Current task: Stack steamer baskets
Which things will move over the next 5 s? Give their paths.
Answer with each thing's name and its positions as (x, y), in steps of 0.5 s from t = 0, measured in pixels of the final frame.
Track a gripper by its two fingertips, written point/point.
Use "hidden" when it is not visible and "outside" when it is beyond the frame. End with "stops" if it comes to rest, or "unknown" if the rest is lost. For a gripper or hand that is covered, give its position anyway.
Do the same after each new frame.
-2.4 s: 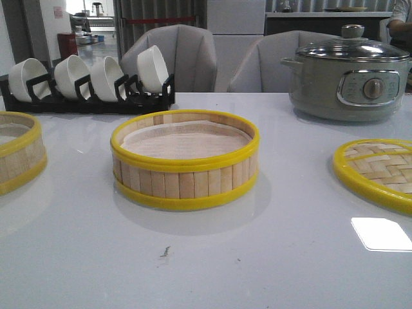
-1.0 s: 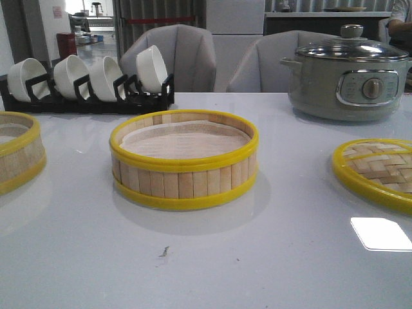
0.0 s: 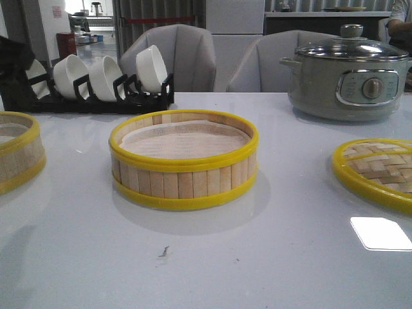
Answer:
bamboo steamer basket: (3, 152) (3, 152) (3, 152) (52, 127) (103, 101) (148, 83) (168, 105) (182, 120) stops
left gripper: (0, 98)/(27, 103) (3, 137)/(49, 145) (16, 148)/(51, 157) (80, 118)/(110, 126) (145, 87)/(169, 93) (202, 66)/(222, 71) (225, 97)/(243, 104) (237, 113)/(262, 121) (235, 80)/(272, 90) (245, 10)/(265, 13) outside

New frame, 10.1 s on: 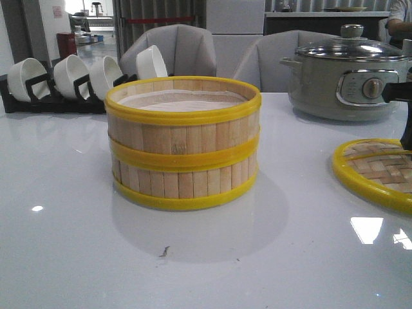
woven steamer lid with yellow rim: (406, 175) (406, 175) (406, 175) (406, 175) (406, 175) (403, 175) (351, 123) (275, 28) (218, 58) (185, 86) (185, 90)
right gripper: (406, 149)/(411, 150) (406, 149)/(411, 149) (405, 148)/(411, 148) (405, 149)/(411, 150) (404, 152)/(411, 152) (402, 151)/(411, 152) outside outside outside (177, 58)/(198, 57) (175, 62)/(198, 61)

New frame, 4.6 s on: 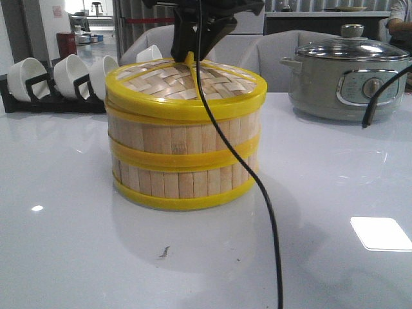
right gripper: (178, 61)/(198, 61) (174, 62)/(198, 61) (170, 63)/(197, 62) (167, 58)/(197, 58) outside outside outside outside outside outside outside

